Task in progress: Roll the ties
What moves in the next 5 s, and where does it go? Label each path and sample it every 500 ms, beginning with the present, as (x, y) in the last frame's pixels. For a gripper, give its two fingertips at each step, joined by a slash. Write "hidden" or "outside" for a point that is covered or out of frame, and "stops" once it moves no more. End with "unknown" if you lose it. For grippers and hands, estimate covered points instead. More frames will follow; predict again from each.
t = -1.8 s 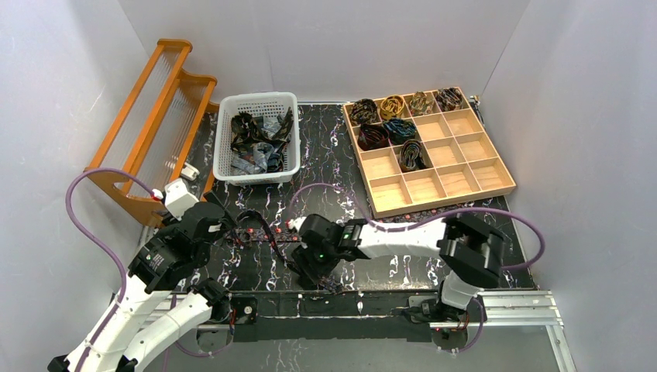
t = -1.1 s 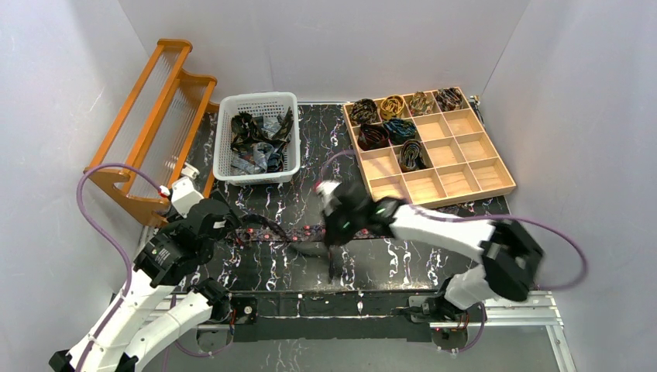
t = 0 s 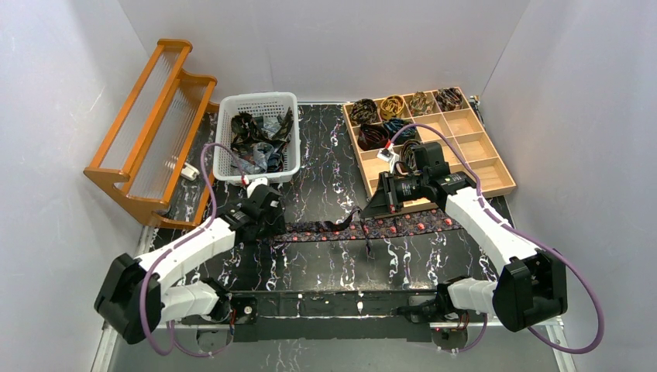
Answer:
robot's left gripper: (267, 232)/(283, 228) (271, 233)/(271, 233) (254, 192)/(254, 192) (257, 212)/(258, 212) (273, 221)/(273, 221) (264, 227)/(285, 226) (258, 246)/(277, 235) (260, 248)/(277, 235) (262, 239)/(279, 226) (255, 239)/(274, 224) (250, 236)/(271, 222)
robot's right gripper: (361, 215)/(361, 215) (359, 212)/(359, 212) (353, 221)/(353, 221) (363, 217)/(363, 217) (334, 208)/(336, 206) (336, 258)/(345, 249) (315, 226)/(331, 224) (318, 205)/(318, 205) (321, 171)/(321, 171) (317, 211)/(317, 210) (323, 287)/(327, 273)

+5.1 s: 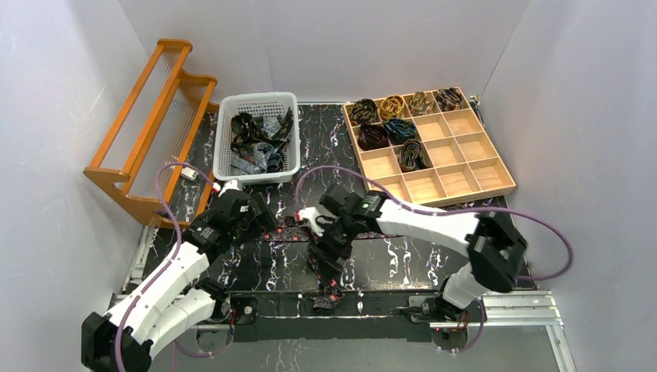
robot's left gripper: (256, 234)/(278, 222) (274, 230)/(293, 218) (269, 228)/(287, 213) (255, 227)/(276, 212) (260, 228)/(277, 211) (275, 234)/(281, 215) (284, 223)/(284, 214) (282, 219)/(282, 219) (273, 195)/(273, 195) (267, 202)/(267, 202) (264, 202)/(264, 202)
robot's right gripper: (322, 282)/(329, 264) (317, 235)/(335, 234) (309, 247)/(314, 246) (298, 228)/(298, 228) (288, 230)/(288, 230) (284, 223)/(284, 223) (284, 219)/(284, 219) (285, 223)/(288, 224) (290, 244)/(302, 238) (284, 287)/(296, 270) (277, 245)/(289, 234)

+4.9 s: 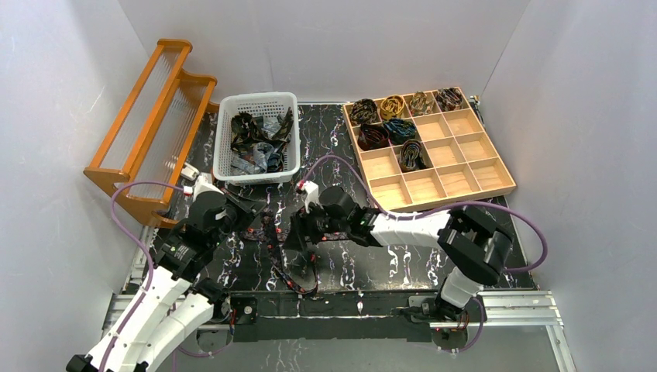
dark red-patterned tie: (337, 234) (337, 234) (336, 234) (336, 233) (337, 233) (337, 233) (337, 233) (340, 232) (345, 230) (356, 228) (360, 229)
robot's left gripper: (264, 203)/(264, 203) (264, 201)/(264, 201) (263, 197)/(263, 197) (253, 195)/(253, 195) (259, 203)/(259, 203) (241, 206)/(241, 206) (237, 211)/(237, 211) (237, 211)/(237, 211) (243, 213)/(243, 213) (253, 225)/(253, 225) (259, 224)/(259, 224)
robot's right gripper: (282, 246)/(295, 235) (273, 256)/(277, 251) (274, 261)/(277, 258) (283, 252)/(283, 252) (308, 213)/(308, 213) (295, 210)/(308, 203) (320, 258)/(337, 252) (326, 258)/(327, 257) (363, 225)/(363, 225) (397, 220)/(397, 220) (406, 228)/(406, 228)

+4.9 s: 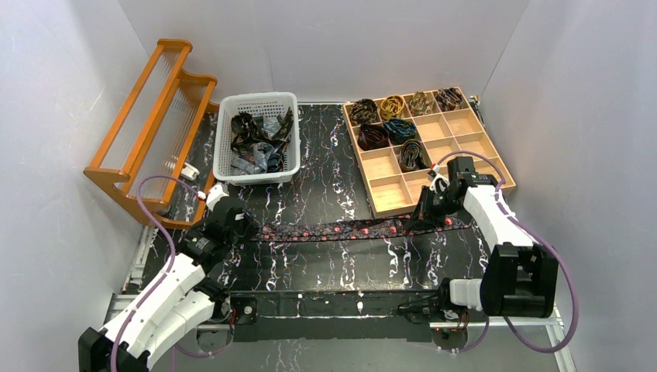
robot's left gripper: (258, 224)/(258, 224) (260, 234)/(273, 226) (251, 225)/(269, 214) (249, 229)/(268, 218) (248, 229)/(268, 218) (247, 230)/(266, 219) (245, 229)/(265, 218) (245, 229)/(265, 218) (240, 232)/(266, 219) (232, 232)/(257, 216) (227, 236)/(250, 217)
robot's right gripper: (405, 228)/(405, 228) (411, 230)/(417, 233) (423, 201)/(441, 208) (422, 214)/(433, 224) (424, 211)/(432, 217) (424, 214)/(429, 218) (430, 219)/(430, 219) (442, 216)/(442, 216) (449, 223)/(449, 223) (452, 225)/(452, 225) (437, 199)/(448, 206)

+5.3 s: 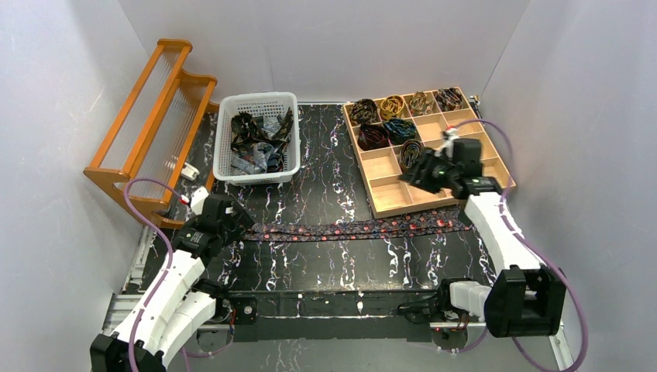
dark red-patterned tie: (361, 229) (361, 229) (361, 231) (366, 234) (376, 238) (384, 241) stops
robot's left gripper: (226, 239)/(248, 220) (224, 244)/(245, 222) (221, 242)/(241, 219) (221, 242)/(241, 219) (226, 248)/(244, 225) (240, 251)/(257, 229) (249, 249)/(263, 231) (249, 250)/(261, 233) (255, 250)/(262, 238) (260, 251)/(265, 244) (261, 253)/(266, 246)
robot's right gripper: (397, 177)/(408, 182) (288, 230)/(303, 215) (277, 236)/(283, 217) (282, 247)/(284, 232) (303, 248)/(304, 241) (310, 253)/(316, 233) (283, 222)/(292, 216) (268, 241)/(270, 240) (271, 248)/(272, 248) stops

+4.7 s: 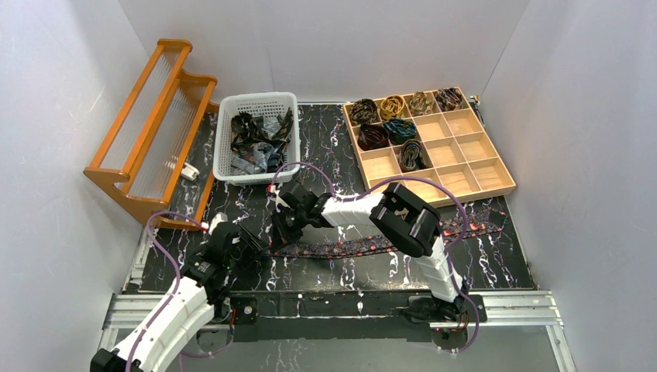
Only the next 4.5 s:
robot's left gripper: (262, 253)/(268, 246) (259, 252)/(263, 248) (260, 251)/(261, 250) (260, 251)/(261, 250) (258, 252)/(263, 247) (262, 252)/(267, 247) (263, 252)/(265, 249) (262, 251)/(262, 251) (259, 246)/(259, 246) (258, 241)/(258, 241)
robot's right gripper: (272, 250)/(273, 250) (272, 251)/(272, 250) (269, 250)/(274, 249) (279, 248)/(282, 247) (280, 248)/(282, 247) (281, 248)/(282, 247) (281, 248)/(282, 248) (279, 248)/(282, 247) (285, 199)/(311, 193) (283, 234)/(288, 234)

